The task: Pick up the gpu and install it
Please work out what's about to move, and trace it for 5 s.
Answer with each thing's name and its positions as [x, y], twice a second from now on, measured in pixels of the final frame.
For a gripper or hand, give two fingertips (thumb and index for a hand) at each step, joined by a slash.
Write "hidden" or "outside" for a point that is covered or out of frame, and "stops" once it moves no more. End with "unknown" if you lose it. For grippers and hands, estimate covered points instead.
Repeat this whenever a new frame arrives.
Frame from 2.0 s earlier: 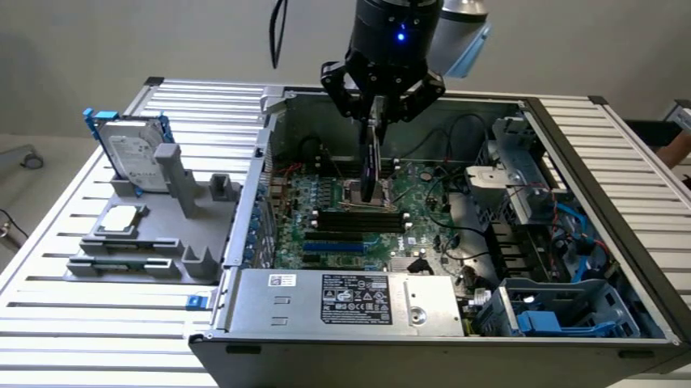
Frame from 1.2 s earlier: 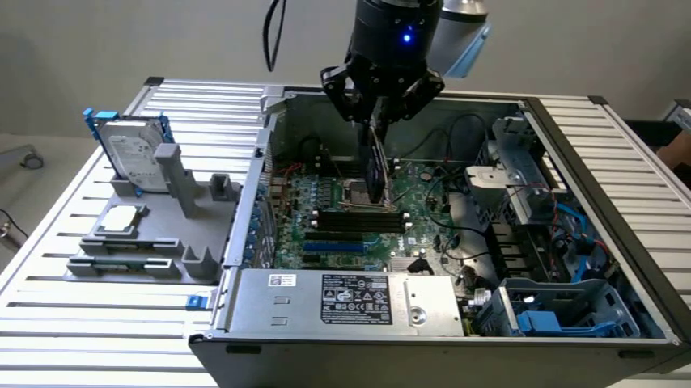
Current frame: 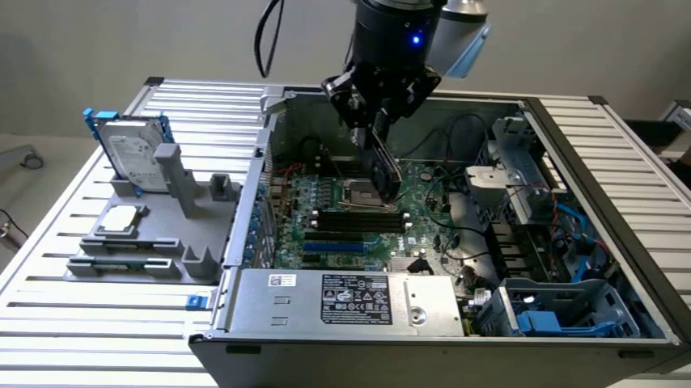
graphics card with black cooler: [370, 148] [369, 148] [367, 149] [366, 150] [364, 152] [363, 153] [362, 156] [361, 158] [360, 161] stops
gripper: [375, 141]/[364, 143] [374, 142]/[363, 145] [373, 143]/[362, 147] [371, 144]/[361, 149] [370, 146]/[361, 151] [368, 147]/[360, 153] [367, 149]/[360, 155] [366, 151]/[360, 158] [365, 153]/[359, 160] stops

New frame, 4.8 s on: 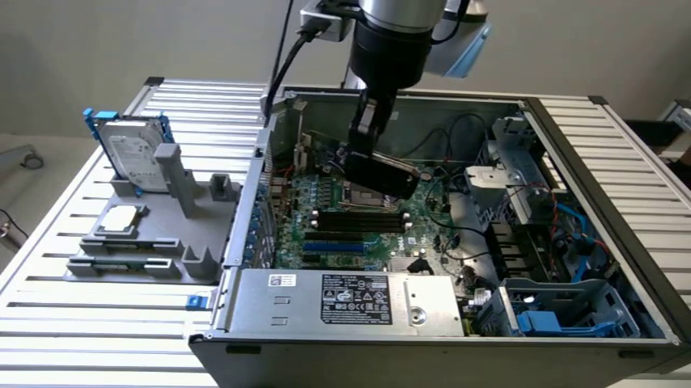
graphics card with black cooler: [358, 164] [360, 166] [364, 167] [365, 168] [363, 169] [361, 170] [358, 171] [353, 172] [349, 175] [345, 177] [344, 178]
gripper: [363, 156]/[360, 164] [364, 158]/[362, 166] [368, 159]/[367, 168] [369, 160]/[369, 168] [368, 160]/[368, 169] [366, 161]/[367, 169] [363, 161]/[363, 170] [357, 163]/[358, 172] [352, 165]/[352, 173] [349, 168]/[349, 177] [346, 170]/[347, 179]

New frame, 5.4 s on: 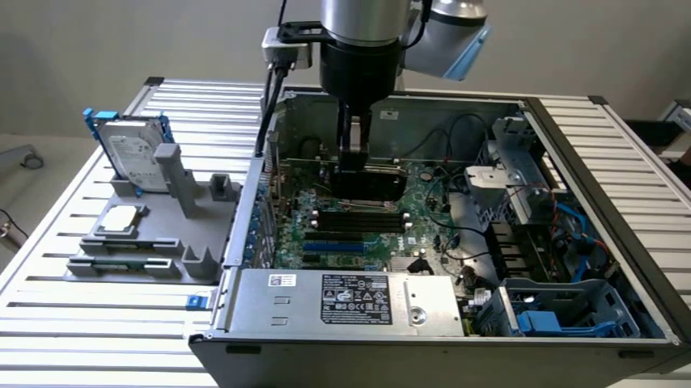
graphics card with black cooler: [343, 179] [343, 179] [343, 179] [343, 179] [343, 179] [343, 179] [342, 184] [341, 187] [341, 190] [340, 194] [339, 199]
gripper: [346, 170]/[347, 179] [346, 170]/[347, 179] [346, 170]/[347, 179] [346, 170]/[347, 179] [346, 170]/[347, 179] [346, 170]/[347, 179] [345, 172]/[346, 181] [345, 179]/[346, 189] [345, 180]/[345, 190] [345, 185]/[345, 194] [343, 190]/[343, 200]

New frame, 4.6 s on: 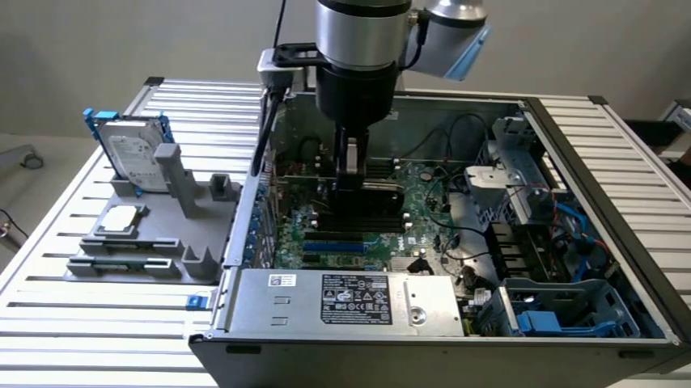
graphics card with black cooler: [340, 195] [339, 200] [338, 204] [337, 208] [336, 210] [335, 212] [335, 214] stops
human hand on the left: outside outside outside outside outside outside outside outside outside [26, 125]/[13, 131] [136, 104]/[123, 108]
gripper: [345, 186]/[345, 195] [343, 191]/[343, 200] [342, 195]/[342, 204] [340, 198]/[340, 208] [339, 201]/[339, 210] [338, 204]/[338, 214] [338, 206]/[338, 215] stops

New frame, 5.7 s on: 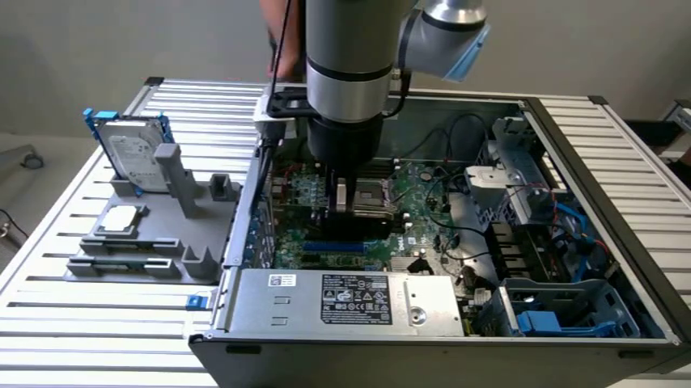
human hand on the left: [289, 75]/[276, 75] [344, 72]/[332, 75] [399, 68]/[388, 74] [454, 64]/[445, 73] [508, 60]/[501, 72] [529, 57]/[521, 72] [538, 54]/[531, 71] [543, 56]/[535, 69] [557, 68]/[543, 70] [564, 55]/[544, 67] [561, 44]/[537, 62]

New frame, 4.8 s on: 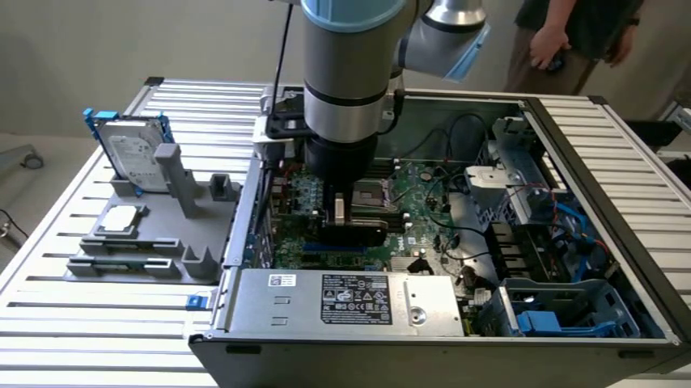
human hand on the left: [568, 47]/[544, 66] [552, 38]/[527, 56] [529, 37]/[506, 53] [497, 49]/[479, 62] [466, 61]/[452, 72] [434, 73]/[424, 81] [415, 80]/[408, 86] outside outside outside outside
human hand on the right: [609, 56]/[611, 66] [602, 57]/[605, 67] [598, 58]/[601, 68] outside outside outside outside [225, 61]/[230, 69] [128, 95]/[137, 103] outside outside

